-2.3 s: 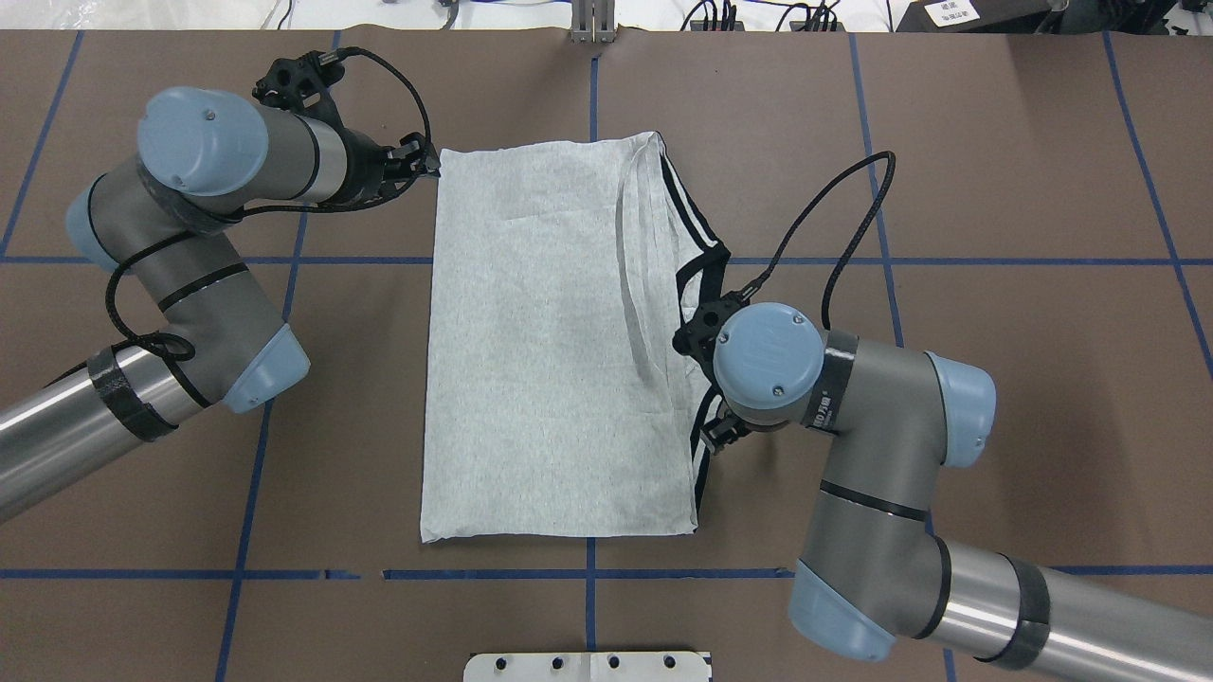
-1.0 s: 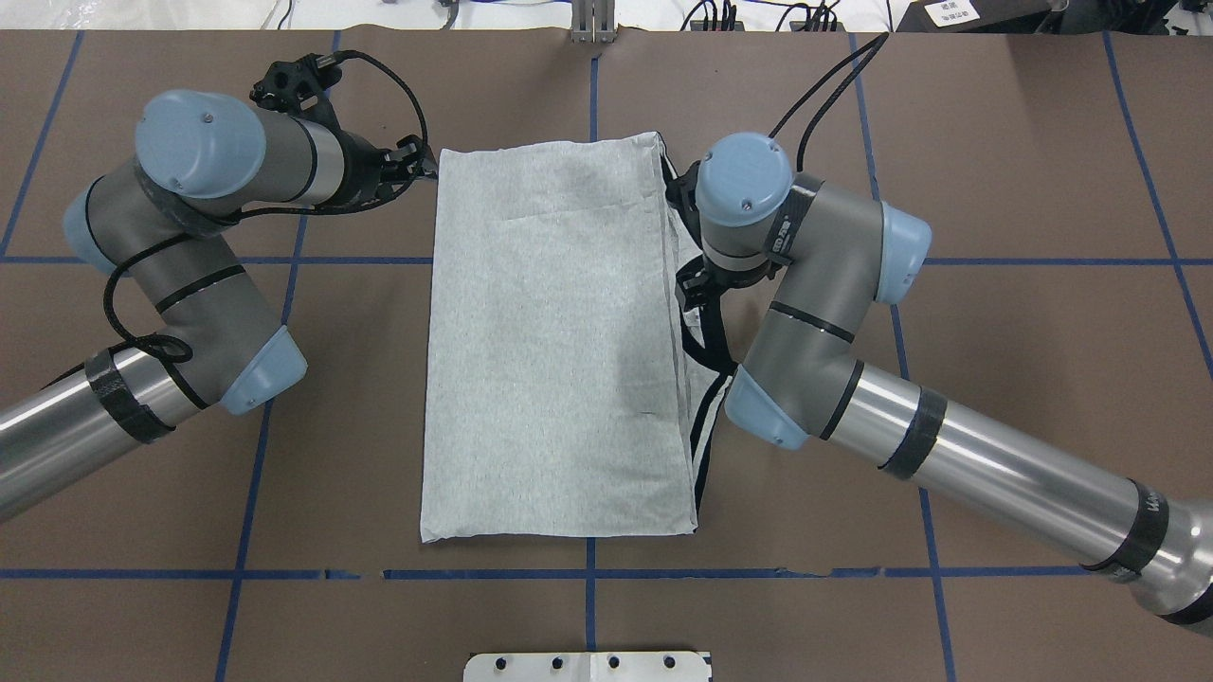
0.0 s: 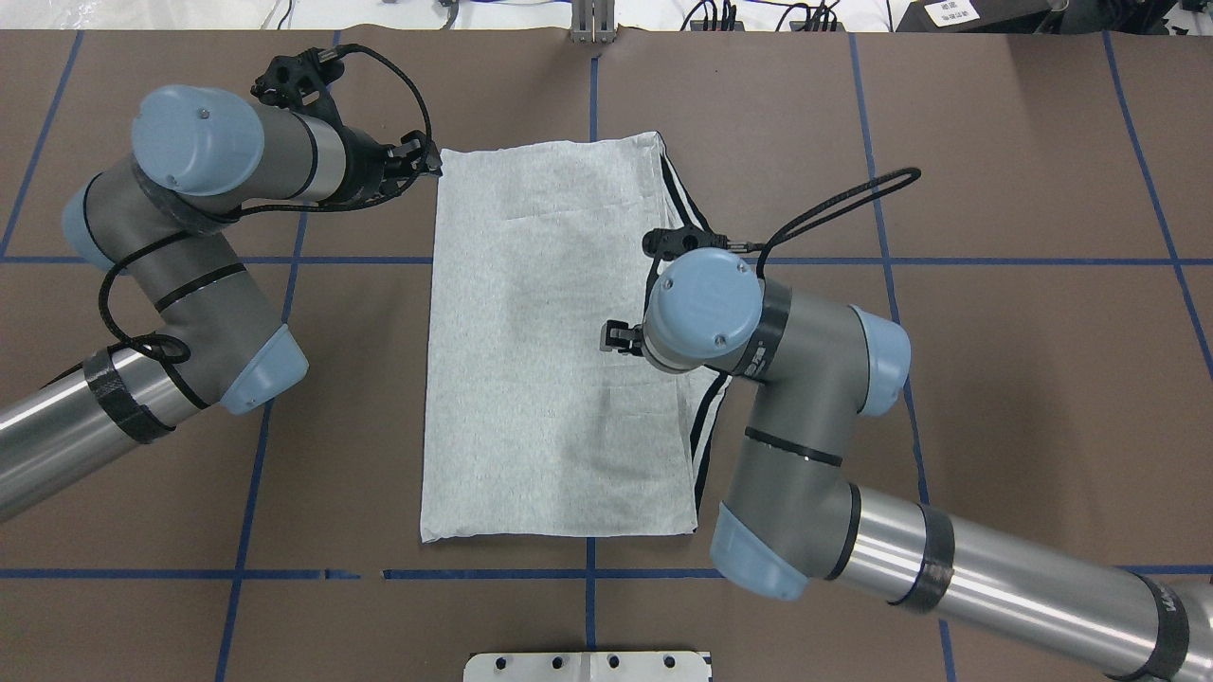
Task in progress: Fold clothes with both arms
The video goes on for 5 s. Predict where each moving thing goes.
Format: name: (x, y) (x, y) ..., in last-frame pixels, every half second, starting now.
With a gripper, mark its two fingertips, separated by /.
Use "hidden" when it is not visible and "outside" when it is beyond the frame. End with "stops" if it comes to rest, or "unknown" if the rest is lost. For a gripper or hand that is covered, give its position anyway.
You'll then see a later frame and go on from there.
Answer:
robot's right gripper: (625, 351)/(695, 358) (613, 423)/(676, 458) (617, 472)/(675, 512) (636, 498)/(695, 538) (633, 483)/(690, 523) (627, 465)/(684, 505) (630, 473)/(686, 513) (630, 480)/(687, 520) (632, 488)/(689, 527) (638, 492)/(686, 525) (648, 501)/(678, 521)

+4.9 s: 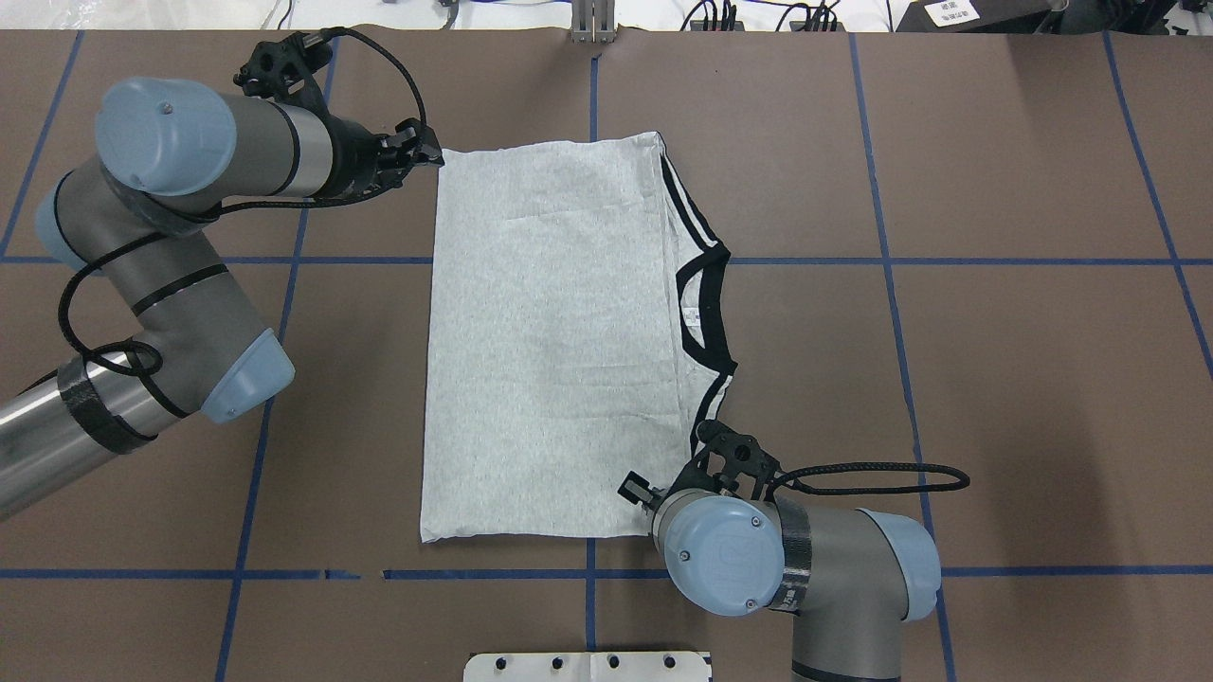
grey shirt with black stripes: (567, 339) (567, 339) (567, 340) (568, 344) (570, 348) (573, 357) (579, 369) stops
robot's left gripper: (402, 179)/(441, 160) (398, 181)/(437, 162) (397, 181)/(436, 162) (398, 181)/(437, 162) (424, 218)/(461, 192) (435, 367)/(473, 335) (456, 491)/(493, 456) (438, 552)/(479, 519) (425, 581)/(468, 548) (423, 589)/(454, 565) (426, 578)/(448, 562)
robot's right gripper: (647, 500)/(678, 521) (652, 504)/(677, 520) (657, 497)/(673, 508) (660, 494)/(666, 498) (661, 493)/(667, 498) (669, 517)/(674, 522) (670, 527)/(676, 532) stops

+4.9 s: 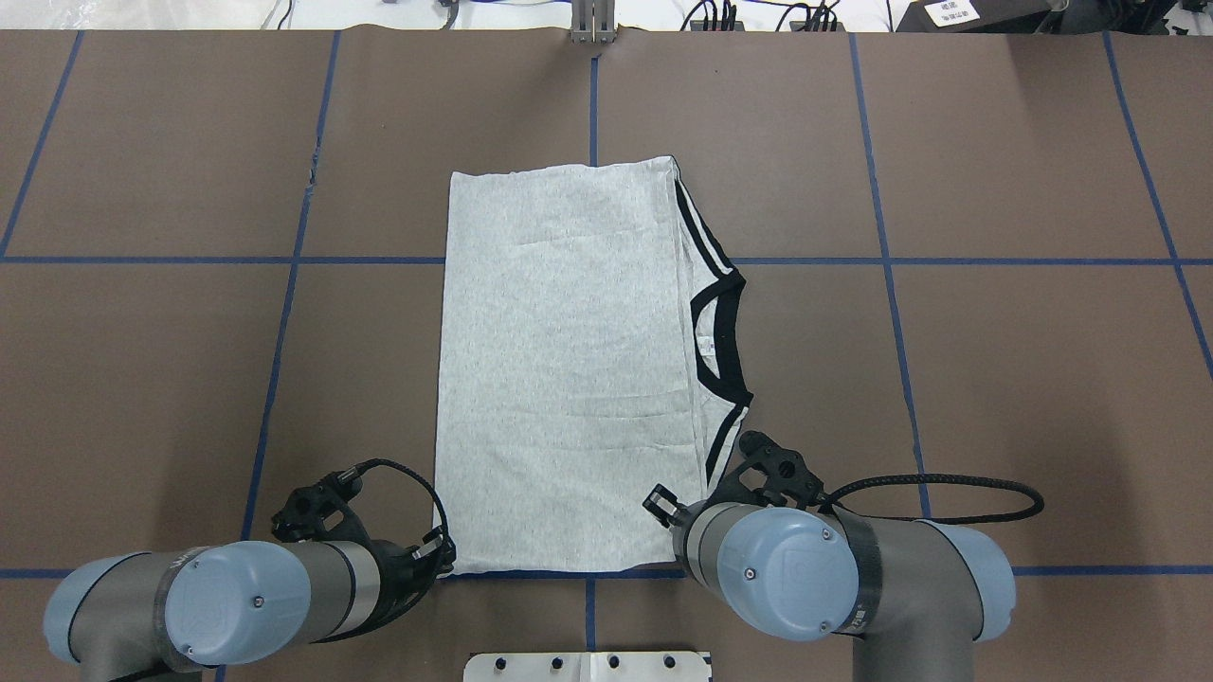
grey shirt with black stripes: (580, 371) (580, 371) (580, 371) (580, 371) (584, 377) (596, 394) (604, 389) (609, 371) (614, 355) (615, 341) (616, 328)
robot's left gripper: (426, 580)/(448, 563) (427, 574)/(449, 557) (426, 574)/(448, 558) (427, 577)/(448, 561) (440, 571)/(443, 569) (454, 571)/(455, 570) (468, 585)/(469, 584) (483, 529)/(484, 528) (488, 391)/(489, 390) (487, 328)/(488, 327) (486, 311)/(486, 310)
robot's right gripper: (673, 527)/(679, 532) (673, 526)/(678, 531) (673, 527)/(678, 531) (673, 527)/(678, 531) (673, 527)/(678, 531) (682, 545)/(688, 550) (709, 595)/(715, 601) (724, 511)/(729, 518) (703, 398)/(708, 404) (702, 317)/(708, 323) (690, 268)/(695, 273)

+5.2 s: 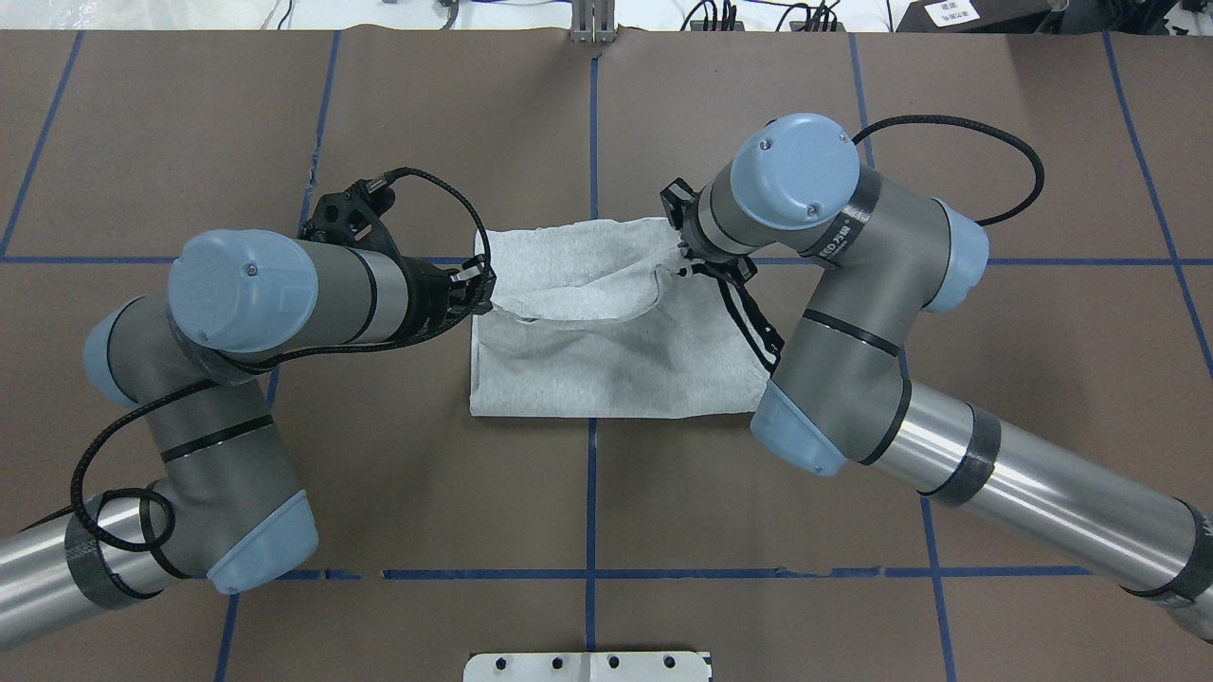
robot's left gripper: (485, 304)/(486, 304) (484, 294)/(485, 294) (478, 238)/(482, 235) (436, 169)/(458, 155) (411, 160)/(438, 148) (351, 168)/(379, 159) (172, 122)/(204, 124) outside outside outside outside
robot's right gripper: (683, 248)/(687, 253) (680, 238)/(684, 243) (686, 232)/(696, 243) (717, 142)/(761, 183) (769, 129)/(824, 167) (810, 142)/(869, 179) (965, 161)/(1030, 182) (1210, 173)/outside outside outside outside

